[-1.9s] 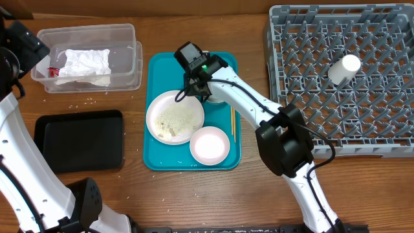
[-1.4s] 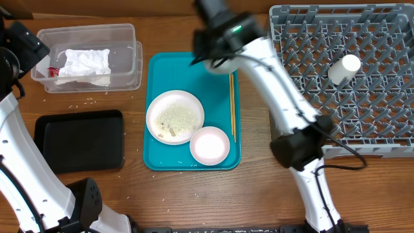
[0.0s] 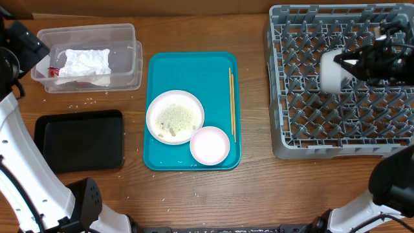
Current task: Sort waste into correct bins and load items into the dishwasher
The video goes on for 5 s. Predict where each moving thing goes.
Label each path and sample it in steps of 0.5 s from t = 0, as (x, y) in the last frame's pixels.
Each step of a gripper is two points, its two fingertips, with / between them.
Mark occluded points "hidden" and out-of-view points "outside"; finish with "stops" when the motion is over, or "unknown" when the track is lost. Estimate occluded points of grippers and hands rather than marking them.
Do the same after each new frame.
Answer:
white bowl: (335, 71) (327, 78) (330, 82) (331, 84) (332, 85) (333, 87) (336, 92) stops
robot's right gripper: (334, 61)/(334, 61) (334, 66)/(334, 66) (341, 70)/(341, 70) (370, 85)/(371, 89) (368, 70)/(369, 71) (326, 79)/(326, 79) (356, 99)/(356, 99) (358, 72)/(358, 72) (343, 88)/(343, 88) (346, 88)/(346, 88) (346, 82)/(346, 82)

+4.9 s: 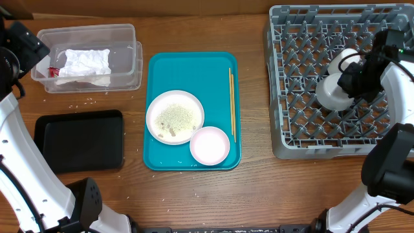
pink bowl: (210, 146) (210, 146) (210, 146) (210, 146) (210, 146) (210, 146) hidden (309, 91) (324, 94) (331, 100) (331, 111)
robot's right gripper: (344, 89)/(344, 89) (300, 68)/(312, 75) (204, 129)/(228, 120) (186, 154)/(203, 144) (191, 164)/(204, 156) (195, 162)/(202, 158) (192, 142)/(192, 142) (292, 83)/(292, 83) (340, 79)/(340, 79) (330, 93)/(330, 93) (342, 96)/(341, 97)

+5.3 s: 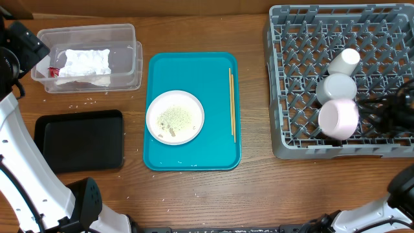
pink bowl: (338, 118) (342, 122) (344, 125) stops
robot's right gripper: (360, 103)/(360, 110) (389, 102)/(389, 103) (344, 122)/(344, 122) (358, 124)/(358, 124) (354, 106)/(354, 106) (341, 113)/(341, 113) (358, 67)/(359, 68) (348, 64)/(348, 64) (334, 73)/(335, 73) (324, 44)/(334, 54) (227, 75)/(258, 75)

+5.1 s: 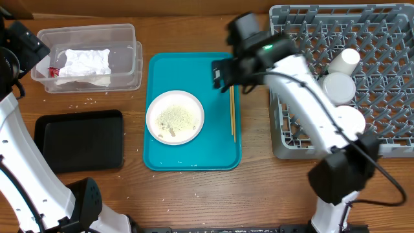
wooden chopstick: (231, 102) (231, 102) (231, 102) (231, 102) (231, 102) (230, 102) (230, 102) (226, 104) (245, 83) (285, 49) (283, 68)
robot's right gripper: (216, 81)/(248, 77) (220, 91)/(229, 90) (221, 96)/(232, 95) (222, 93)/(232, 92) (222, 92)/(232, 92) (222, 92)/(231, 92) (221, 94)/(231, 94) (223, 98)/(223, 98) (236, 64)/(236, 64) (291, 44)/(291, 44) (285, 61)/(289, 61)

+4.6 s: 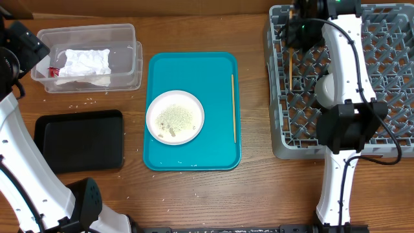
wooden chopstick: (290, 50) (281, 72) (286, 82) stops
wooden chopstick: (234, 108) (234, 108) (234, 108) (234, 108) (234, 108) (230, 110) (251, 63) (302, 56) (283, 81) stops
robot's right gripper: (290, 48)/(290, 48) (283, 63)/(292, 64) (262, 66)/(274, 68) (224, 90)/(236, 89) (224, 105)/(236, 104) (230, 108)/(231, 108) (258, 57)/(258, 57) (301, 59)/(301, 59) (285, 74)/(297, 75) (286, 68)/(316, 75) (399, 54)/outside

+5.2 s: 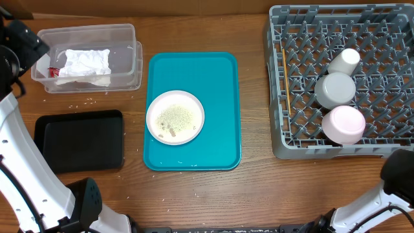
pale pink plate with rice: (175, 117) (175, 117) (175, 117) (175, 117) (177, 122) (175, 117) (164, 110) (121, 100) (82, 111) (69, 118) (63, 117)
robot's left gripper: outside/(31, 42) (137, 63)/(170, 43) (180, 103)/(211, 97) (197, 119)/(213, 117) (204, 121)/(204, 121) (203, 113)/(203, 113) (197, 105)/(197, 105) (148, 84)/(149, 84) (102, 88)/(102, 88) (77, 90)/(77, 90) (67, 85)/(67, 85)

